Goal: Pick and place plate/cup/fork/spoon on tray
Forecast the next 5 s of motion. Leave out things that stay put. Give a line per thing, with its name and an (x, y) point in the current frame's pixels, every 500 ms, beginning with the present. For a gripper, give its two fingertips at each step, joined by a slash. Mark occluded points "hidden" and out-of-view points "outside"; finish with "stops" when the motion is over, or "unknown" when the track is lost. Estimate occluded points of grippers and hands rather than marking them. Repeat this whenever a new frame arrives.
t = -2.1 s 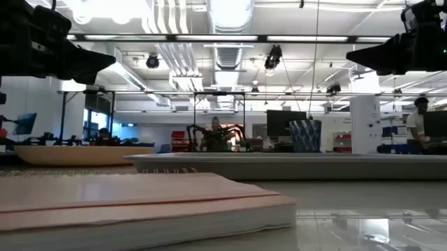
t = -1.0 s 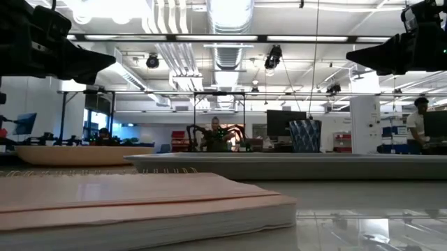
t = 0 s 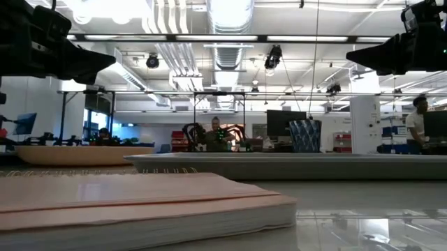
peach plate: (85, 155) (85, 155) (85, 155) (85, 155) (85, 155) (85, 155) (85, 155) (85, 155) (98, 145) (162, 120) (208, 114)
robot's left gripper: (114, 66)/(114, 66) (115, 64)/(115, 64) (106, 11)/(106, 11) (134, 47)/(134, 47) (129, 118)/(129, 118) (110, 124)/(110, 124) (104, 131)/(109, 129) (106, 145)/(110, 144) (120, 128)/(120, 128) (171, 70)/(171, 70) (212, 69)/(212, 69)
robot's right gripper: (349, 60)/(349, 60) (349, 57)/(349, 57) (349, 47)/(349, 47) (362, 7)/(362, 7) (360, 12)/(360, 12) (359, 16)/(359, 16) stops

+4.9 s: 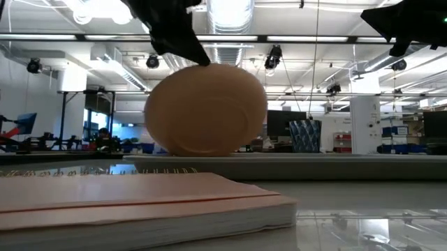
peach plate: (206, 111) (215, 124) (224, 138) (233, 151) (239, 153) stops
robot's left gripper: (205, 62)/(205, 62) (238, 79)/(238, 79) (238, 100)/(238, 100) (238, 101)/(239, 99) (232, 103)/(236, 102) (217, 32)/(218, 32) (190, 15)/(190, 15) (183, 6)/(183, 6) (172, 4)/(172, 4) (160, 7)/(160, 7) (158, 8)/(158, 8)
robot's right gripper: (359, 17)/(359, 17) (359, 17)/(359, 17) (359, 17)/(359, 17) (359, 17)/(359, 17) (359, 17)/(359, 17) (351, 35)/(351, 35) (344, 49)/(344, 49) (351, 77)/(351, 77) (355, 98)/(355, 98) (372, 128)/(372, 128) (398, 146)/(398, 146)

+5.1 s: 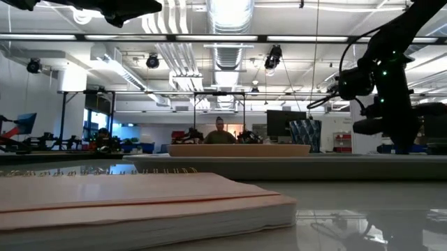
robot's right gripper: (401, 149)/(401, 149) (398, 151)/(401, 150) (396, 154)/(405, 151) (391, 154)/(399, 152) (380, 154)/(388, 153) (375, 150)/(384, 148) (377, 157)/(385, 155) (381, 156)/(382, 156) (378, 129)/(380, 129) (359, 111)/(361, 112) (383, 129)/(385, 129)

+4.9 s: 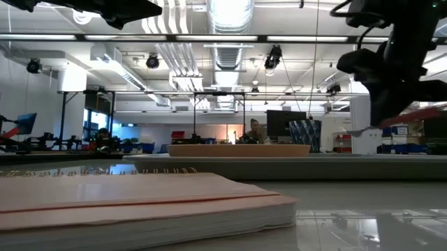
red-handled fork: (397, 121) (408, 155) (407, 158) (405, 158) (403, 159) stops
robot's right gripper: (374, 120)/(376, 121) (398, 155)/(401, 155) (395, 158)/(402, 158) (391, 157)/(406, 157) (380, 127)/(393, 131) outside outside outside outside outside outside

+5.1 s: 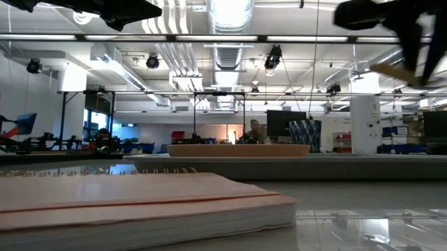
spoon with tan handle: (405, 76) (362, 108) (360, 141) (359, 151) (349, 160) stops
robot's right gripper: (423, 85)/(421, 85) (357, 105)/(356, 105) (354, 136)/(353, 136) (357, 148)/(357, 148) (347, 149)/(336, 148) (322, 121)/(319, 120) (304, 74)/(304, 74) (291, 90)/(291, 90) (293, 109)/(301, 109) (292, 124)/(297, 123) (294, 112)/(294, 112)

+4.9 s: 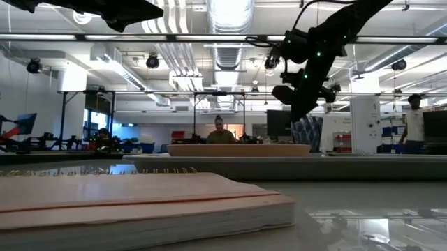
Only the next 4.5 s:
blue patterned cup: (306, 135) (300, 114) (308, 123) (309, 135) stops
robot's left gripper: (160, 14)/(160, 14) (160, 14)/(160, 14) (160, 14)/(160, 14) (160, 14)/(160, 14) (160, 14)/(160, 14) (137, 34)/(137, 34) (114, 35)/(114, 35) (107, 41)/(107, 41) (108, 55)/(108, 55) (108, 53)/(108, 53)
robot's right gripper: (294, 116)/(294, 116) (289, 90)/(290, 90) (295, 100)/(295, 100) (295, 113)/(295, 113) (293, 106)/(298, 106) (299, 65)/(299, 65) (312, 36)/(310, 37) (343, 30)/(341, 32) (365, 27)/(362, 29) (361, 48)/(358, 49)

